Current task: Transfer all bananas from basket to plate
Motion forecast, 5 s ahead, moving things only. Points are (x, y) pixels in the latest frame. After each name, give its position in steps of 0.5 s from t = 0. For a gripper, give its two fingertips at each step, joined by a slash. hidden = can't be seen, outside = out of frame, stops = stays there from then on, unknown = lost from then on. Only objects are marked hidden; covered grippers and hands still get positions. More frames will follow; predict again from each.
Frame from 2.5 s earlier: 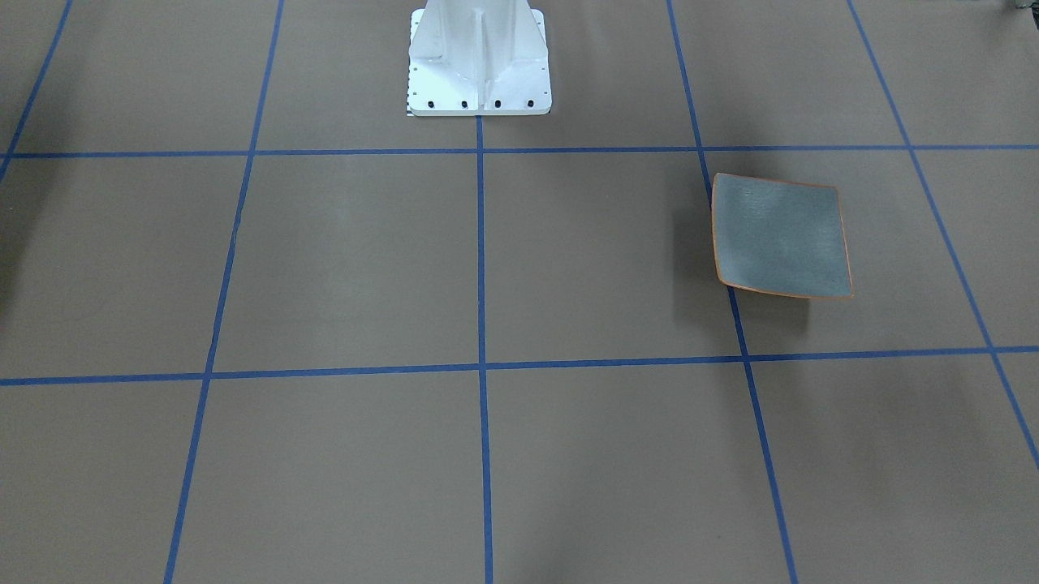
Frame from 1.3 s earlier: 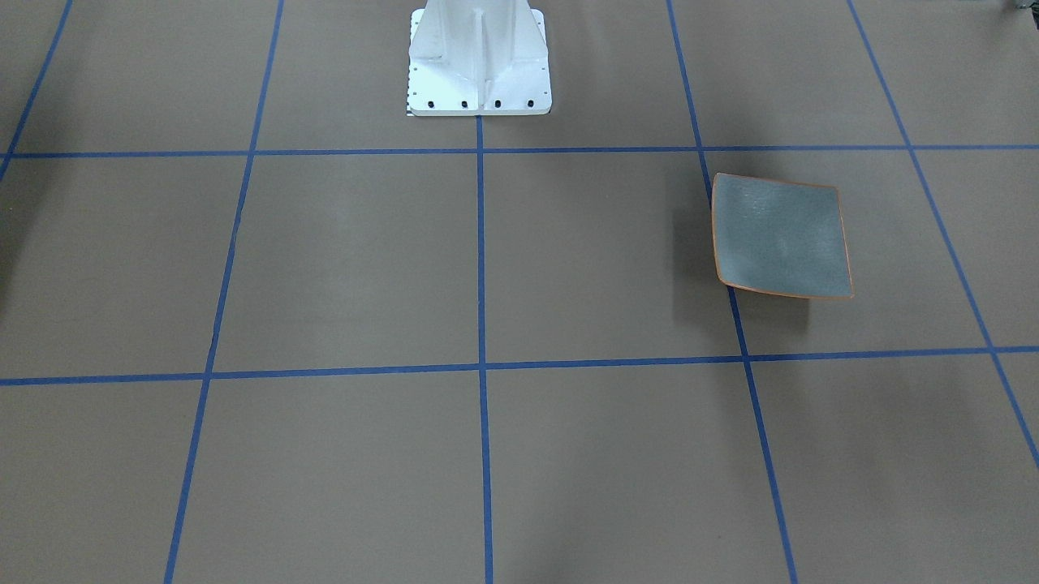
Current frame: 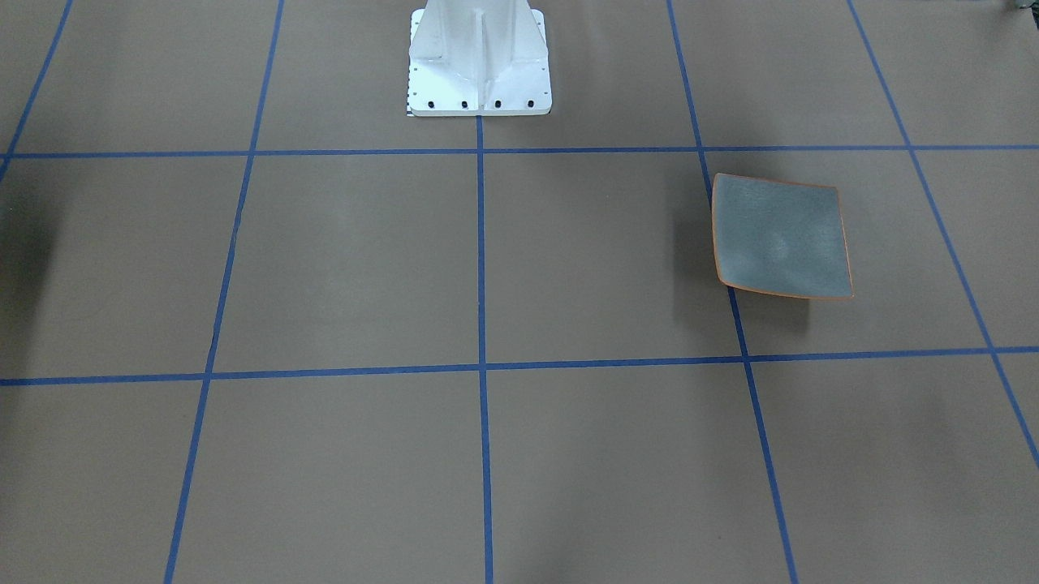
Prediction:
yellow banana: hidden hidden hidden (313, 213) (387, 169) (454, 129) (457, 127) (460, 124) (464, 119) (467, 115) (469, 112)
robot's left gripper: outside outside (951, 278)/(895, 274) (758, 240)/(705, 234) (667, 197)/(616, 188) (602, 153)/(548, 131) (576, 129)/(522, 92) (557, 119)/(506, 70) (527, 101)/(479, 50) (519, 98)/(474, 50) (512, 95)/(471, 52)
robot's right gripper: outside (29, 310)/(8, 312) (233, 268)/(211, 268) (338, 218)/(317, 218) (420, 170)/(399, 170) (461, 146)/(439, 150) (464, 144)/(442, 148) (471, 138)/(448, 144) (474, 135)/(451, 142) (477, 130)/(455, 139) (480, 127)/(457, 137)

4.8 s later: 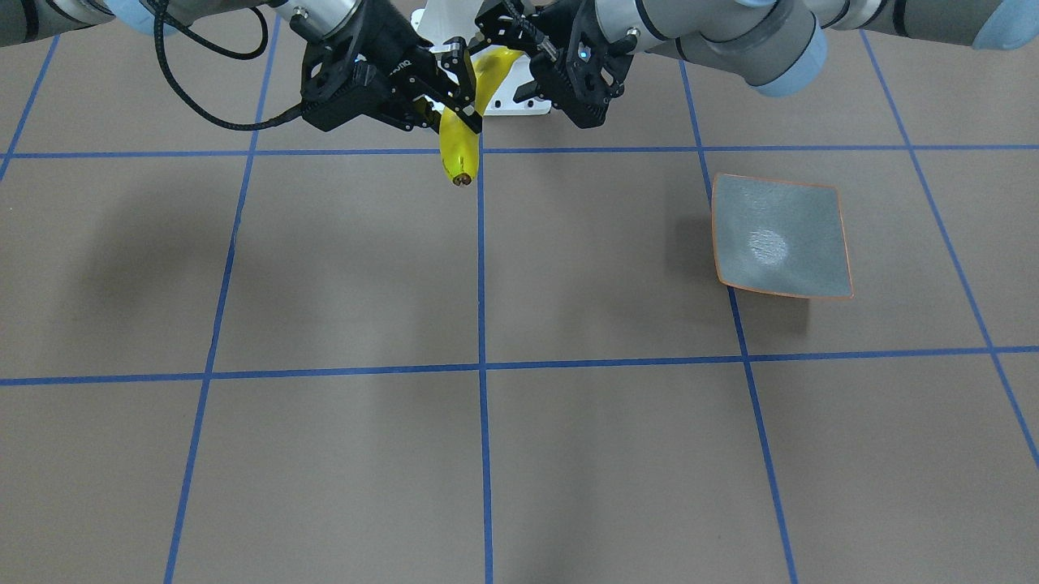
yellow banana: (469, 112) (470, 111) (470, 111) (471, 110) (472, 110) (473, 109) (474, 109) (512, 132) (560, 161) (607, 191) (675, 206)
robot's left gripper: (515, 96)/(472, 52) (509, 93)/(469, 52) (503, 93)/(469, 58) (501, 94)/(469, 62) (500, 94)/(469, 64) (492, 87)/(472, 68) (491, 83)/(471, 65) (495, 90)/(475, 74) (527, 122)/(506, 108) (606, 156)/(587, 146) (677, 216)/(657, 208)
robot's right gripper: (479, 128)/(457, 138) (481, 126)/(459, 136) (481, 125)/(460, 136) (482, 123)/(460, 134) (483, 122)/(461, 133) (484, 122)/(462, 133) (492, 115)/(449, 136) (493, 106)/(433, 136) (422, 135)/(361, 158) (293, 215)/(235, 225) (180, 285)/(118, 295)

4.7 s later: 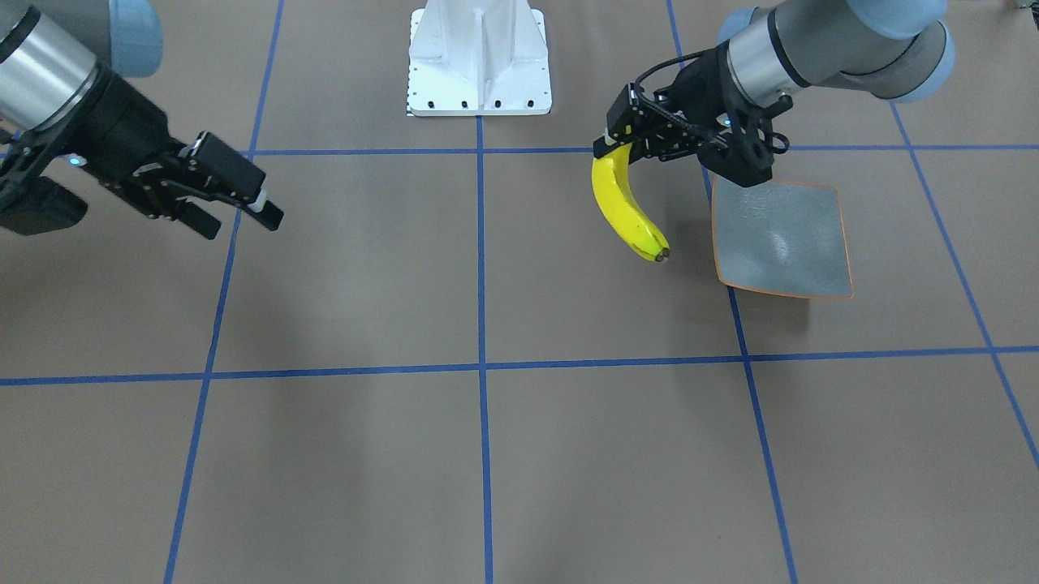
yellow banana: (622, 200) (698, 209) (773, 217) (772, 218) stops
robot's left gripper: (627, 175)/(609, 166) (701, 225)/(680, 217) (780, 209)/(757, 202) (802, 201)/(780, 196) (789, 199)/(767, 193) (794, 205)/(771, 197) (825, 213)/(771, 194) (830, 208)/(773, 187) (811, 215)/(751, 192) (801, 224)/(740, 201) (790, 230)/(730, 206)
robot's right gripper: (254, 240)/(195, 250) (153, 300)/(89, 310) (102, 325)/(37, 334) (95, 325)/(30, 333) (96, 327)/(31, 336) (97, 327)/(32, 336) (96, 329)/(31, 337) (40, 343)/outside outside outside outside

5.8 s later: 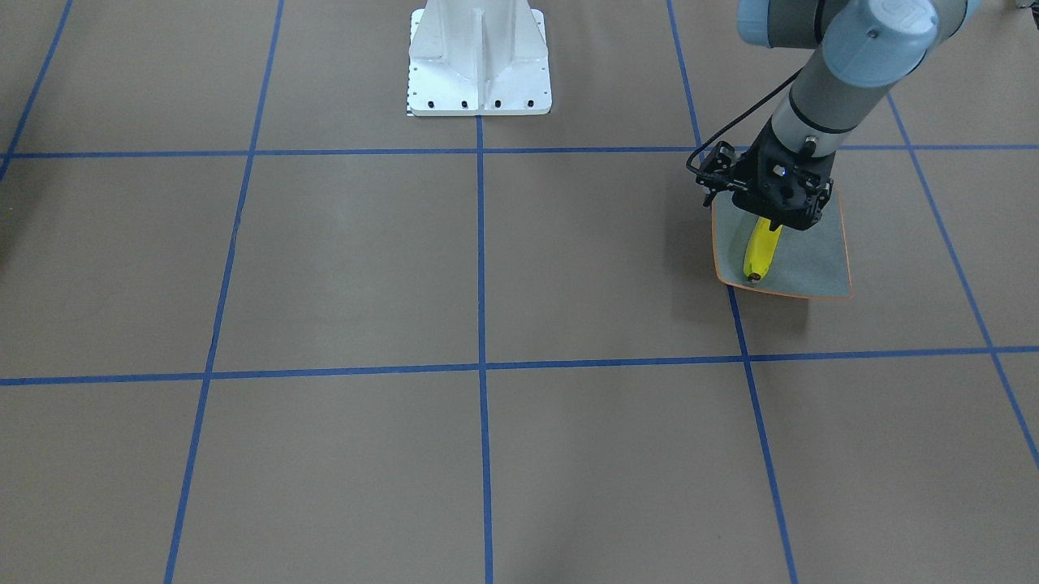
robot's left gripper: (770, 227)/(710, 204) (763, 226)/(703, 203) (760, 225)/(700, 202) (758, 226)/(699, 203) (754, 229)/(695, 205) (751, 230)/(692, 206) stops

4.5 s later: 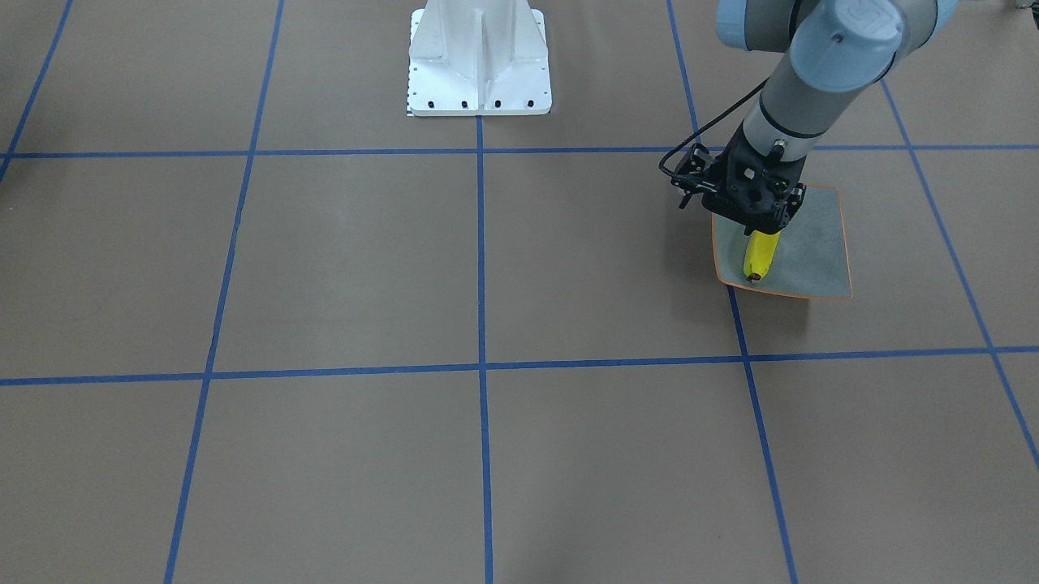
yellow banana: hidden hidden hidden hidden hidden (240, 349) (306, 288) (389, 212) (412, 196) (423, 186) (424, 181)
robot's left gripper: (744, 231)/(685, 206) (744, 231)/(685, 206) (745, 232)/(686, 207) (738, 233)/(679, 207) (718, 233)/(658, 210) (682, 249)/(621, 229) (625, 252)/(570, 226) (558, 221)/(507, 185) (498, 202)/(444, 162) (497, 224)/(444, 187) (492, 234)/(438, 201)
robot's right gripper: outside outside outside outside outside (188, 354)/(159, 351) (340, 246)/(312, 246) (401, 180)/(373, 182) (429, 161)/(402, 160) (429, 152)/(402, 151) (429, 146)/(402, 146)

